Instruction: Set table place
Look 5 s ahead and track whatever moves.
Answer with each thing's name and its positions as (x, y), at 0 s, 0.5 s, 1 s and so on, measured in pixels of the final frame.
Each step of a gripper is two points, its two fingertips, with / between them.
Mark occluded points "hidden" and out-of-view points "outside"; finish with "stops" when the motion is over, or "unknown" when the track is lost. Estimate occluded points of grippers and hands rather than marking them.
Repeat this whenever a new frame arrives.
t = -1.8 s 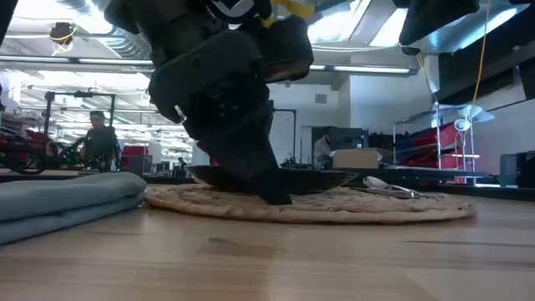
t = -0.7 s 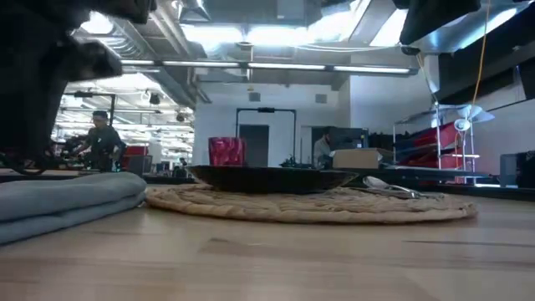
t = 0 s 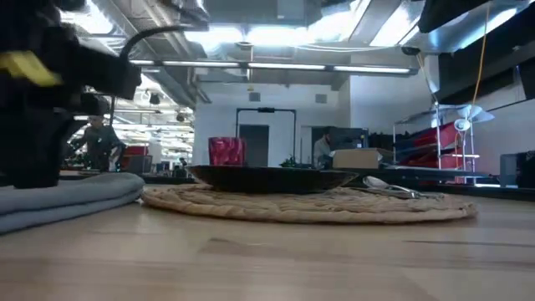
folded grey cloth napkin: (64, 200) (73, 196) (71, 194) (73, 192) (78, 191) stops
left black gripper: (22, 188)/(52, 186) (79, 186)/(99, 184) (83, 186)/(99, 184) (90, 185)/(104, 183) (109, 181)/(121, 179) (110, 162)/(120, 161) (110, 141)/(117, 139) (99, 140)/(106, 138) (90, 137)/(97, 136) (84, 145)/(91, 143) (82, 128)/(90, 125)
right black gripper: (420, 30)/(425, 33) (432, 20)/(438, 23) (437, 15)/(442, 18) (437, 13)/(443, 15) (437, 15)/(443, 17) (448, 20)/(455, 23) (464, 23)/(474, 25) outside outside outside outside

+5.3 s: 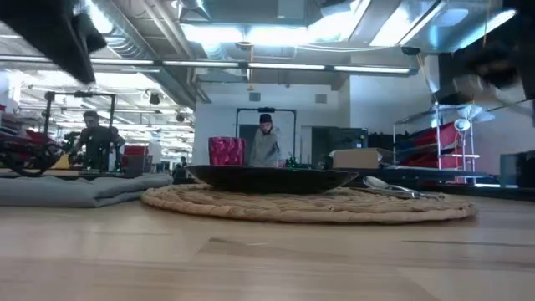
silver fork: (503, 99) (380, 43) (292, 65) (200, 71) (132, 72) (97, 72) (94, 170) (55, 188) stops
right black gripper: (512, 101)/(520, 106) (391, 61)/(397, 65) (279, 63)/(285, 68) (190, 69)/(196, 75) (139, 89)/(146, 96) (111, 96)/(118, 105) (104, 86)/(115, 101) (140, 100)/(155, 111) (211, 82)/(227, 87) (264, 48)/(269, 46) (249, 90)/(254, 92)

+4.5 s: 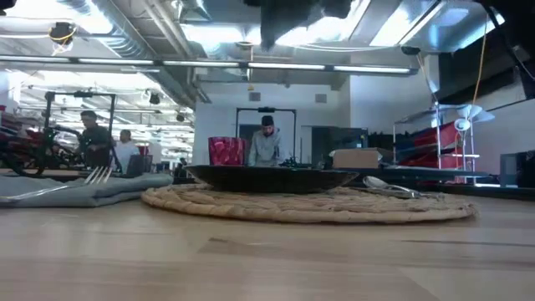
red textured cup: (227, 161) (227, 161) (227, 161) (228, 161) (256, 159) (289, 130) (277, 115) (265, 105) (283, 35) (250, 8) (263, 20)
right black gripper: (264, 48)/(269, 46) (249, 90)/(254, 92) (233, 131)/(239, 137) (237, 146)/(244, 150) (263, 145)/(268, 148) (297, 113)/(302, 115) (286, 96)/(291, 99) (277, 82)/(282, 84) (301, 8)/(307, 11) outside outside

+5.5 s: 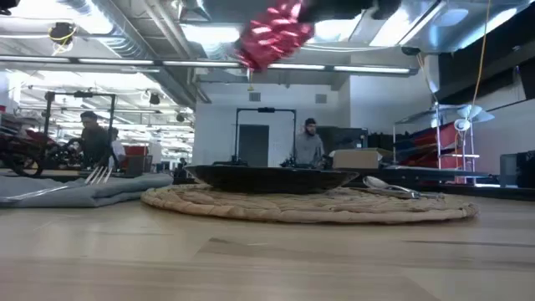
red textured cup: (276, 33) (346, 92) (384, 138) (384, 157) (377, 161) (373, 162) stops
left black gripper: outside outside outside outside outside outside outside (94, 92)/(100, 90) (91, 141)/(99, 139) (92, 157)/(103, 156) (94, 171)/(107, 171)
right black gripper: (297, 18)/(302, 22) (358, 73)/(363, 77) (393, 118)/(398, 121) (392, 137)/(398, 139) (385, 142)/(391, 145) (377, 135)/(384, 137) (369, 107)/(377, 109) (369, 78)/(377, 79) (365, 66)/(377, 68) stops

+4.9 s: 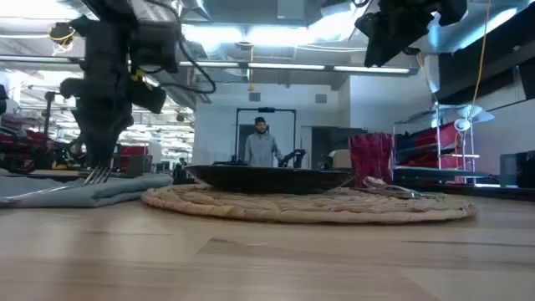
silver fork: (55, 188) (55, 180) (55, 177) (79, 174) (84, 176) (86, 181) (88, 186) (89, 189) (89, 189) (94, 191) (95, 190)
left black gripper: (94, 170)/(107, 170) (98, 176)/(107, 176) (103, 179)/(109, 179) (104, 173)/(125, 179) (103, 172)/(125, 177) (102, 171)/(123, 173) (102, 170)/(121, 170) (99, 169)/(109, 166) (85, 180)/(94, 179) (97, 189)/(104, 188) (99, 183)/(110, 184)

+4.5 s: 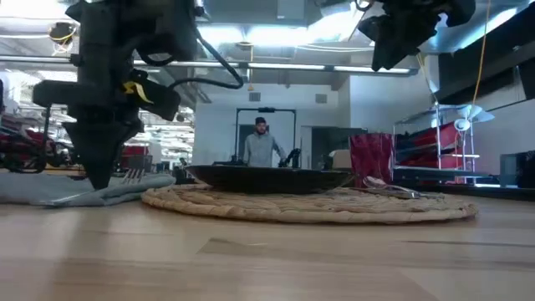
silver fork: (94, 191) (95, 190) (95, 190) (95, 190) (95, 190) (87, 188) (85, 185) (107, 174) (96, 174) stops
left black gripper: (97, 189)/(104, 188) (99, 183)/(110, 184) (102, 176)/(116, 179) (109, 182)/(120, 184) (105, 186)/(118, 185) (93, 186)/(110, 184) (87, 184)/(104, 183) (93, 179)/(102, 179) (109, 179)/(116, 179) (105, 180)/(113, 180) (97, 180)/(109, 180)

